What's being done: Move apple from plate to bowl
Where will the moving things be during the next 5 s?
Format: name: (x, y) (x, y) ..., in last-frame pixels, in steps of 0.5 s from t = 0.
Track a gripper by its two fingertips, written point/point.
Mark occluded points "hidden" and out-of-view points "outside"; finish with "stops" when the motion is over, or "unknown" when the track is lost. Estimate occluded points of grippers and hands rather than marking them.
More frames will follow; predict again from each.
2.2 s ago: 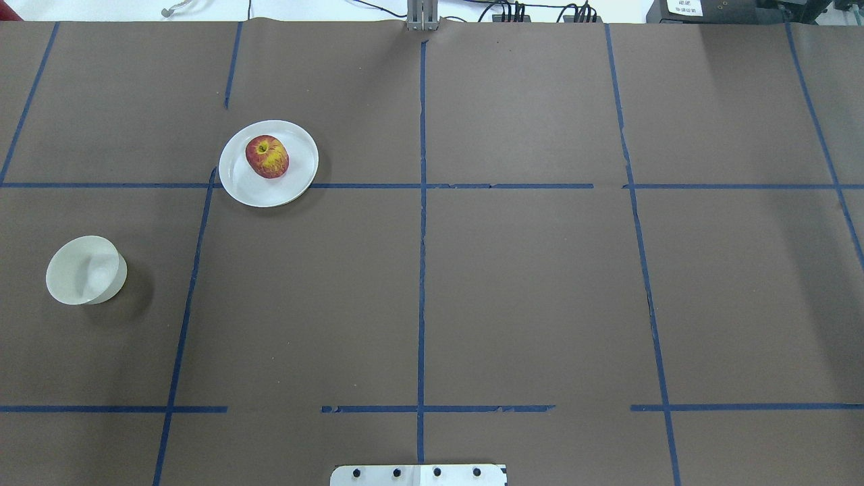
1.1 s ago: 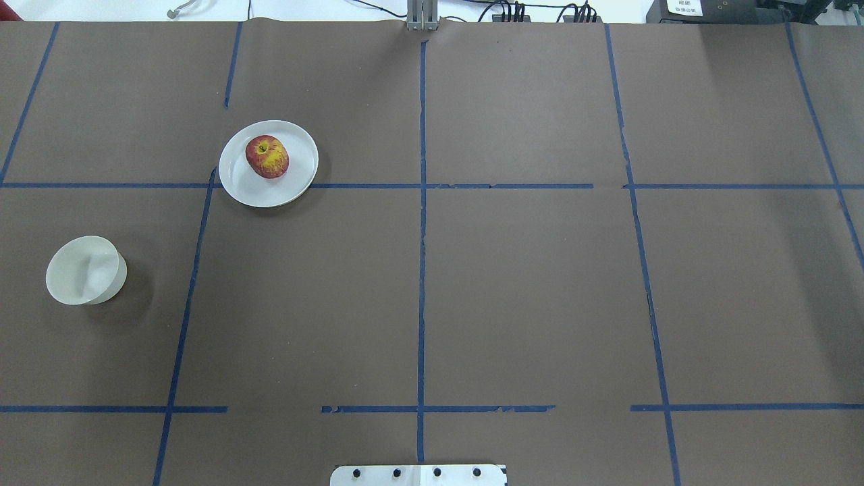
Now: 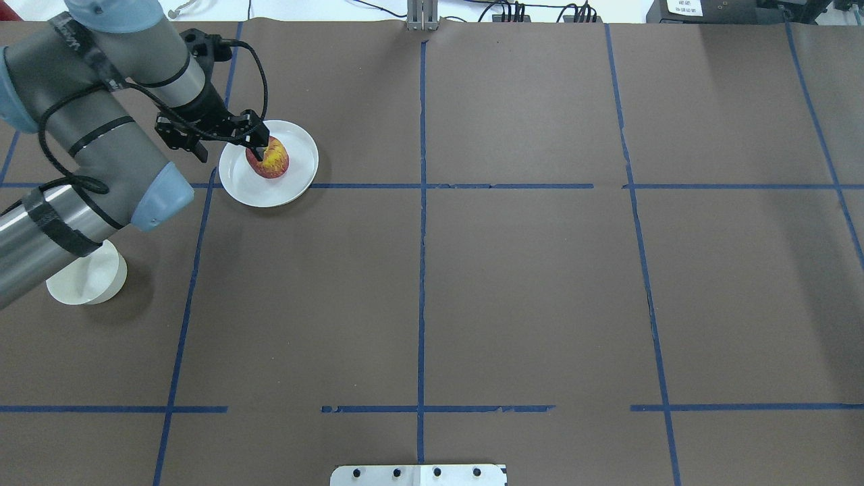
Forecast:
red-yellow apple: (267, 157) (267, 157) (267, 157) (260, 152) (245, 142) (230, 133) (201, 144) (154, 186) (106, 227) (77, 254) (82, 256)
robot's left gripper: (204, 158)/(255, 157) (228, 155)/(276, 154) (235, 153)/(282, 152) (241, 161)/(286, 160) (246, 165)/(289, 164) (237, 141)/(273, 140) (161, 149)/(202, 151) (63, 212)/(105, 214) (46, 247)/(87, 247) (60, 264)/(99, 265) (58, 270)/(97, 270)

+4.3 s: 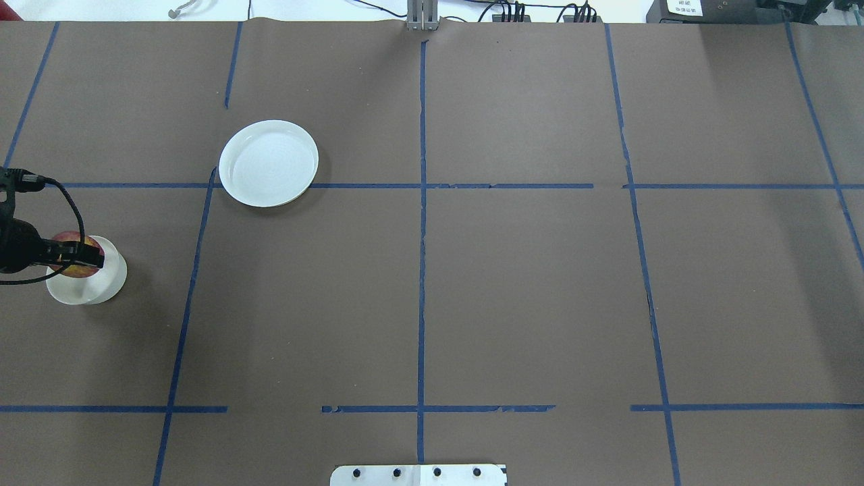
robot's left gripper: (59, 261)/(98, 262) (58, 269)/(97, 269) (55, 270)/(99, 270) (53, 264)/(105, 265) (36, 227)/(88, 233) outside outside outside outside outside outside

